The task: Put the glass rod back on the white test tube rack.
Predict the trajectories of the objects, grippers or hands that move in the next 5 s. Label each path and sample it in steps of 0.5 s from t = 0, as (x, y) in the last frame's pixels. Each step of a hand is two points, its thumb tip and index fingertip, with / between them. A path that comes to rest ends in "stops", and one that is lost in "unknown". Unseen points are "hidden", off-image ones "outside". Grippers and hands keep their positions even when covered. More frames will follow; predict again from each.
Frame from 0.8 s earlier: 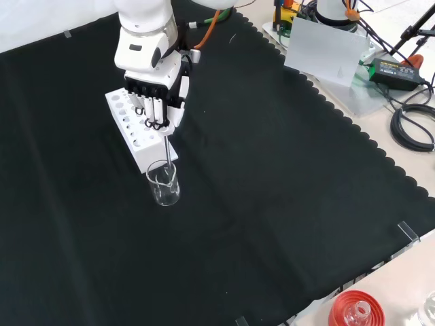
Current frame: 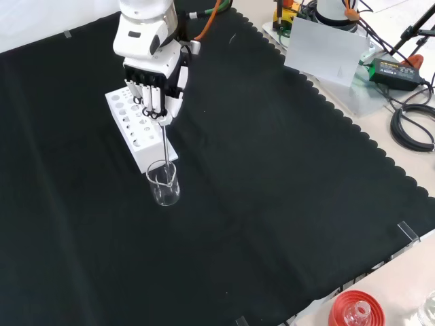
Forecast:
glass rod: (166, 151) (157, 135) (148, 120) (137, 106) (131, 98) (130, 96) (132, 100) (135, 105) stops
white five-fingered robot hand: (168, 117)/(162, 123) (160, 99)/(153, 105) (152, 81)/(145, 87) (142, 66)/(134, 72) (135, 57)/(128, 63) (134, 56)/(126, 62) (135, 60)/(128, 67) (138, 67)/(130, 74) (137, 69)/(130, 76) (134, 66)/(126, 73) (137, 68)/(130, 75)

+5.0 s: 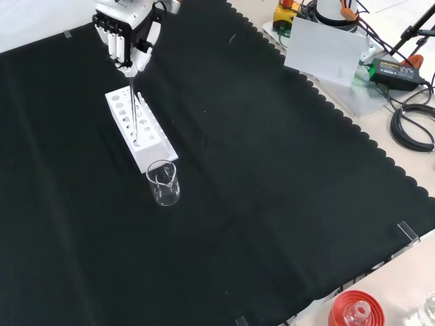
glass rod: (133, 105) (137, 113) (135, 121) (133, 129) (132, 130) (132, 130) (131, 130) (130, 130) (130, 128) (136, 127) (142, 126)
white five-fingered robot hand: (137, 68)/(130, 75) (139, 77)/(133, 84) (136, 88)/(130, 95) (134, 100)/(127, 107) (131, 104)/(124, 111) (131, 104)/(124, 111) (131, 101)/(120, 110) (130, 96)/(116, 107) (133, 89)/(114, 101) (136, 88)/(114, 101) (138, 87)/(115, 102)

